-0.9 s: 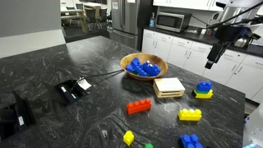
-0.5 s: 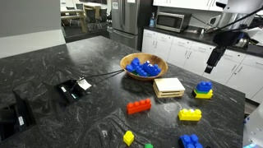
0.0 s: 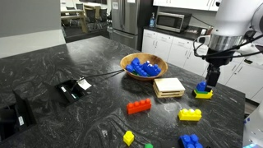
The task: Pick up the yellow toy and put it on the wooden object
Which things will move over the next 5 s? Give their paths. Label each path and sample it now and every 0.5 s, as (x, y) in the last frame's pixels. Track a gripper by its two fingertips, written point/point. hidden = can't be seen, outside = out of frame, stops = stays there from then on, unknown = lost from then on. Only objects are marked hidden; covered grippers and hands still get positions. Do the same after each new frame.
long yellow toy block: (190, 115) (190, 115) (190, 115) (190, 115) (190, 115) (190, 115) (190, 115) (190, 117) (189, 119) (185, 104) (182, 86)
gripper: (207, 79)/(207, 90) (207, 82)/(208, 94) (202, 86)/(205, 99) (196, 102)/(203, 117) (196, 102)/(203, 117) (194, 105)/(199, 120) (193, 109)/(197, 123) (193, 114)/(197, 126) (192, 117)/(194, 122) (189, 106)/(189, 111) (184, 83)/(183, 87)

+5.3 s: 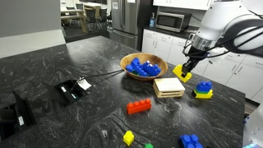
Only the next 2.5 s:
long yellow toy block: (182, 73) (180, 78) (178, 83) stops
gripper: (186, 74)/(183, 76) (184, 79)/(180, 81) (181, 83)/(179, 86) (181, 82)/(180, 86) (181, 78)/(179, 87) (182, 79)/(179, 86)

